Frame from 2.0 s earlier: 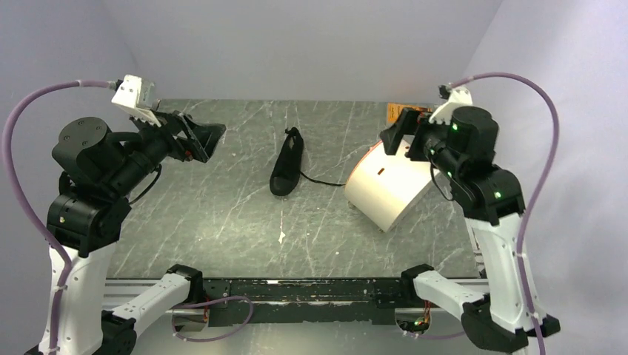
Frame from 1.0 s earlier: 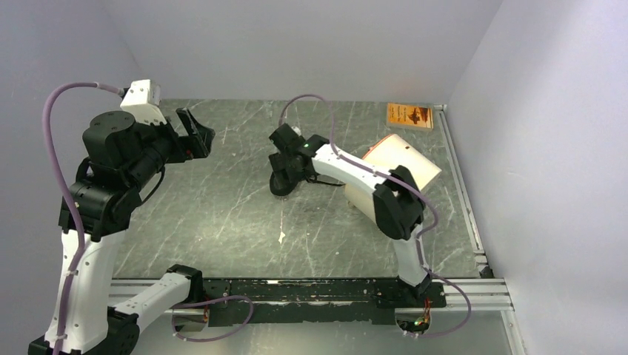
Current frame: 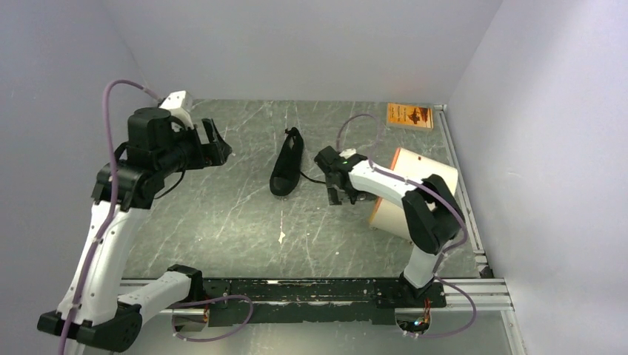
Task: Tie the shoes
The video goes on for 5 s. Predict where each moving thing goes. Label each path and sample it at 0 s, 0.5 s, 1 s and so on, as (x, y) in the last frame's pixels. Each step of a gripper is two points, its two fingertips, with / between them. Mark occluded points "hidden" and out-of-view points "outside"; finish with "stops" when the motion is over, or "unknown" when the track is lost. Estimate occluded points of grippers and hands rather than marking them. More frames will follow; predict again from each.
black lace-up shoe: (286, 163) (286, 163) (286, 163) (280, 167) (225, 177) (203, 198) (269, 219) (269, 219) (269, 219) (277, 210) (286, 190)
cream cylinder with orange rim: (413, 195) (435, 199) stops
robot's left gripper: (203, 151)/(230, 148) (246, 172)/(269, 166) (279, 143)/(295, 139) (286, 147)/(286, 147) (197, 135)/(197, 135) (212, 167)/(212, 167) (283, 171)/(297, 192) (234, 191)/(260, 196) (216, 189)/(243, 190) (211, 190)/(239, 191) (213, 184)/(241, 186)
robot's right gripper: (343, 202)/(370, 198) (350, 205)/(378, 201) (326, 188)/(352, 185) (327, 189)/(353, 185) (322, 189)/(348, 186) (320, 187)/(345, 183) (336, 182)/(362, 182) (302, 207)/(316, 191) (289, 212)/(293, 200) (299, 205)/(299, 205) (303, 205)/(303, 205)

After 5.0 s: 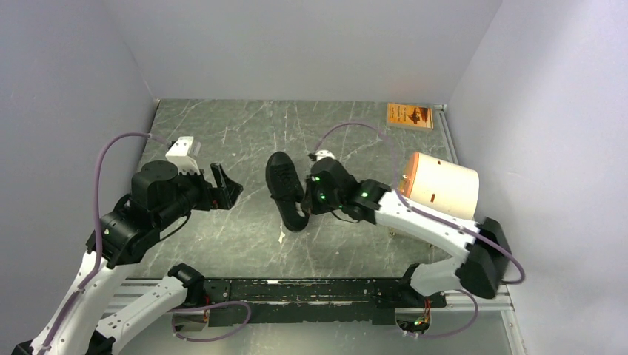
black lace-up shoe: (286, 190) (275, 213) (292, 208) (297, 207) stops
robot's left gripper: (213, 184)/(241, 186) (201, 187)/(229, 188) (243, 206)/(267, 204) (283, 220)/(298, 217) (290, 234)/(296, 233) (292, 235)/(301, 233) (297, 210)/(297, 210) (297, 201)/(297, 201) (288, 211)/(288, 211) (296, 203)/(296, 203) (297, 201)/(298, 202)
robot's right gripper: (302, 205)/(303, 205) (300, 214)/(300, 214) (297, 217)/(318, 212) (312, 205)/(327, 203) (309, 208)/(314, 209) (316, 210)/(316, 210) (324, 210)/(324, 210) (320, 212)/(320, 212) (309, 208)/(309, 208) (298, 191)/(298, 191) (296, 178)/(296, 178)

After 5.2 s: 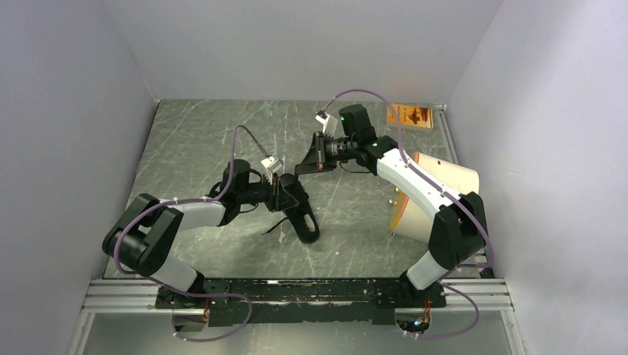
robot's right gripper: (297, 171)/(297, 171) (301, 162)/(301, 162) (303, 160)/(303, 160) (298, 158)/(298, 158) (294, 183)/(294, 183) (301, 209)/(301, 209) (300, 207)/(300, 207) (306, 199)/(313, 199) (301, 206)/(305, 203) stops

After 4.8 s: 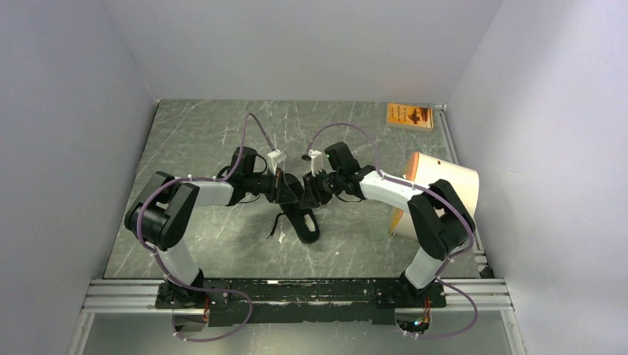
robot's left gripper: (298, 200)/(298, 200) (298, 199)/(298, 199) (297, 199)/(297, 199) (297, 198)/(297, 198) (298, 198)/(298, 198) (298, 198)/(298, 198) (293, 205)/(295, 206) (285, 202)/(290, 205) (281, 205)/(291, 210) (286, 203)/(286, 203) (268, 236)/(268, 236)
robot's right gripper: (300, 206)/(304, 203) (304, 199)/(304, 199) (313, 192)/(317, 189) (305, 197)/(308, 195) (304, 199)/(307, 197) (305, 198)/(305, 198) (313, 196)/(313, 196) (318, 196)/(318, 196) (319, 194)/(319, 194) (332, 184)/(332, 184) (362, 176)/(362, 176)

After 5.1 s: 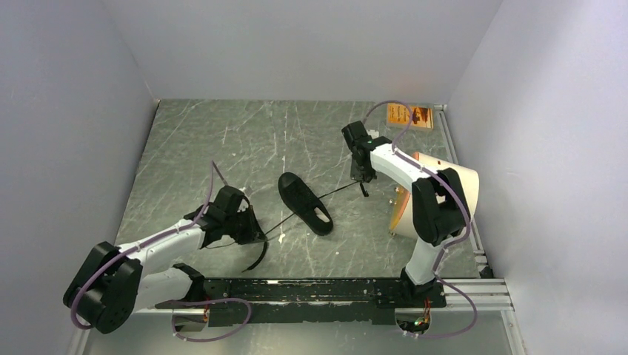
robot's left gripper: (266, 239)/(266, 239) (261, 235)/(261, 235) (253, 210)/(270, 212) (281, 204)/(289, 215) (292, 207)/(295, 210) (292, 208)/(292, 208) (295, 214)/(295, 214) (299, 209)/(299, 209) (301, 210)/(301, 210) (300, 215)/(300, 215) (302, 216)/(302, 216)
robot's right gripper: (363, 180)/(363, 180) (360, 185)/(360, 185) (354, 179)/(354, 179) (352, 180)/(352, 180) (349, 182)/(349, 182) (345, 190)/(345, 190) (325, 213)/(325, 213) (337, 180)/(337, 180) (300, 169)/(300, 169) (276, 197)/(276, 197) (282, 184)/(297, 188)

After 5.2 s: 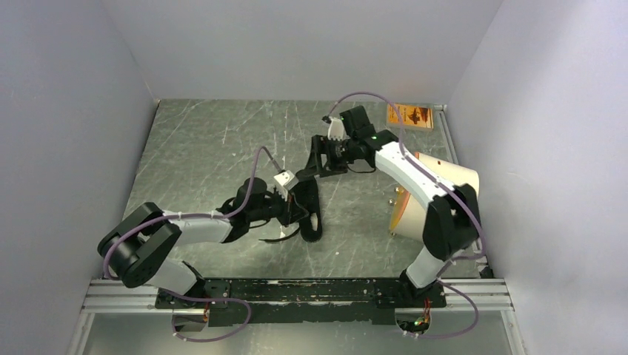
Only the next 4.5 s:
robot's left gripper: (309, 213)/(309, 213) (312, 215)/(312, 215) (313, 212)/(313, 212) (311, 210)/(311, 210) (308, 206)/(308, 206) (306, 209)/(306, 209) (307, 207)/(307, 207) (305, 208)/(305, 208) (302, 206)/(302, 206) (310, 196)/(310, 196)
robot's right gripper: (303, 176)/(319, 176) (318, 222)/(327, 203) (291, 249)/(289, 228) (292, 224)/(284, 208) (289, 211)/(283, 203) (280, 211)/(280, 211) (289, 228)/(289, 228) (308, 213)/(308, 213) (326, 215)/(326, 215) (326, 205)/(326, 205)

